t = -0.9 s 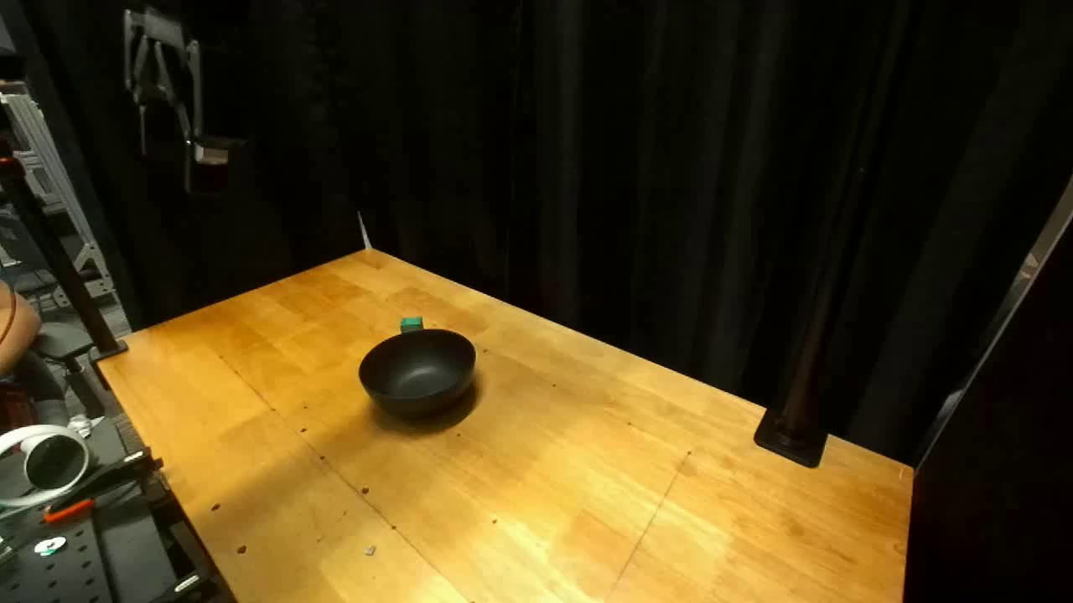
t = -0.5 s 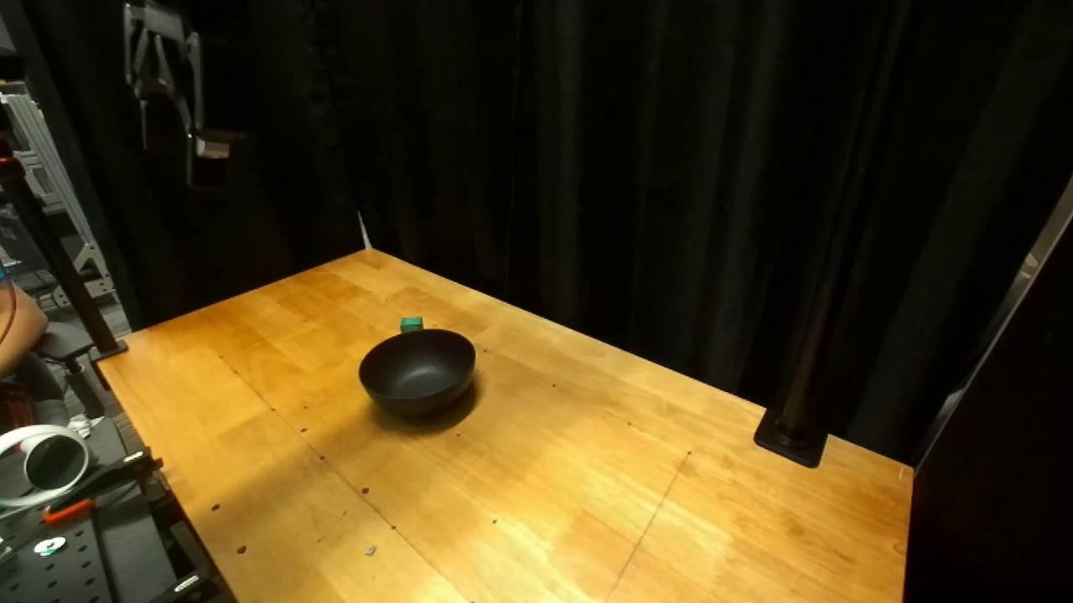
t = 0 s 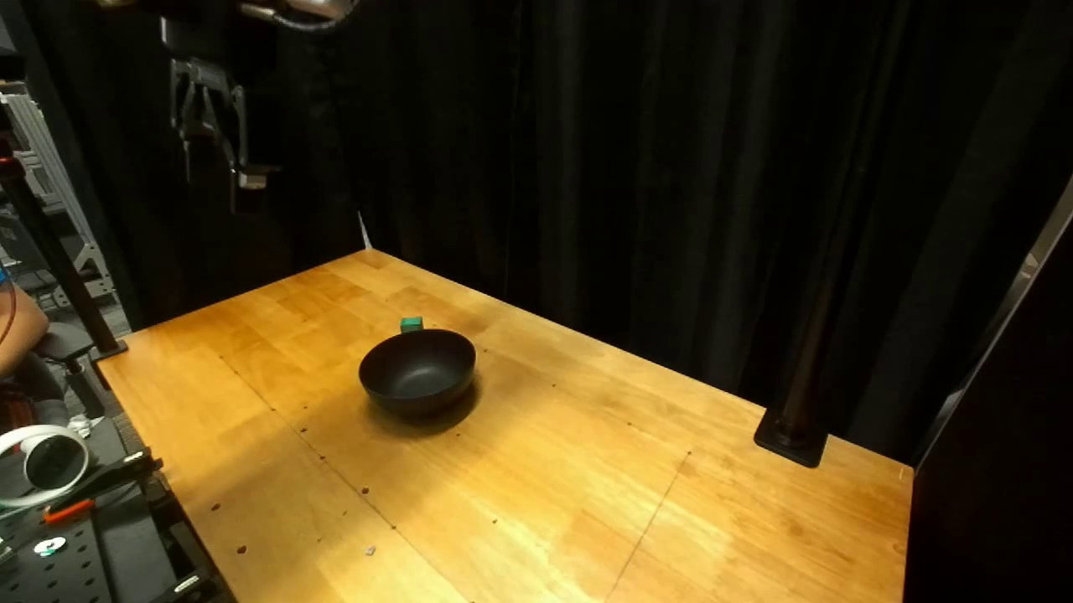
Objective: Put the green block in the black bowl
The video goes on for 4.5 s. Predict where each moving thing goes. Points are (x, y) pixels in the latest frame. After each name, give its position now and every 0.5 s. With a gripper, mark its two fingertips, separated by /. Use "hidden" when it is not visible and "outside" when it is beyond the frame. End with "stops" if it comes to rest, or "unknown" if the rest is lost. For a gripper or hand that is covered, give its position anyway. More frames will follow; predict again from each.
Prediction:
green block: (411, 327) (411, 327) (411, 327) (411, 327) (411, 327) (411, 326) (411, 325) (410, 343) (409, 372) (407, 395)
gripper: (248, 215)/(206, 189) (306, 270)/(267, 255) (344, 300)/(311, 284) (373, 312)/(343, 295) (407, 309)/(379, 292) (427, 324)/(401, 307) (424, 336)/(406, 323) (403, 332)/(395, 325) (409, 304)/(402, 297) (380, 316)/(363, 295)

